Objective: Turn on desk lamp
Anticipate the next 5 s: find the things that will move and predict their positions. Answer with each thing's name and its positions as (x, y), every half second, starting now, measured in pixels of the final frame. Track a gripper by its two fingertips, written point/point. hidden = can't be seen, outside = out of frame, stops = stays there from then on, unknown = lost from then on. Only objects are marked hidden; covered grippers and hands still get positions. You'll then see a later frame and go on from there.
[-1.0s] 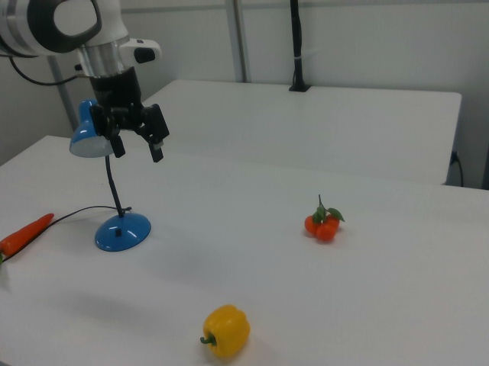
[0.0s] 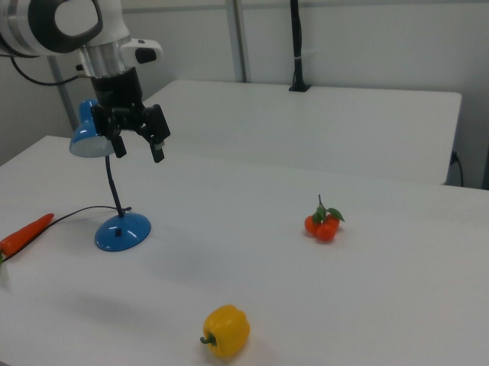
gripper: (159, 160)/(125, 156) (158, 162)/(129, 159) (147, 165)/(147, 165) (147, 168)/(147, 168) (143, 199)/(143, 199) (128, 220)/(128, 220) (128, 229)/(128, 229) (126, 235)/(126, 235) (120, 232)/(120, 232) stops

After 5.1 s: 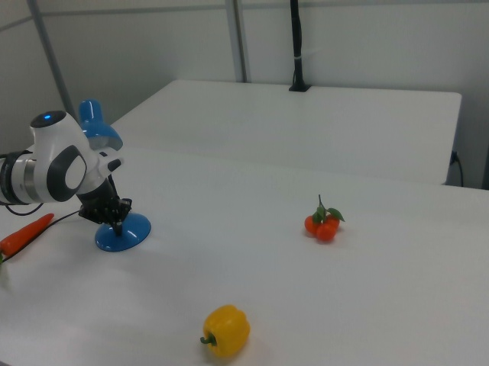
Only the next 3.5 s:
gripper: (120, 229)/(120, 229) (120, 229)/(120, 229) (121, 229)/(120, 229) (121, 229)/(120, 229) (120, 231)/(120, 231) (128, 220)/(128, 220) (138, 180)/(137, 180) (151, 161)/(126, 158)

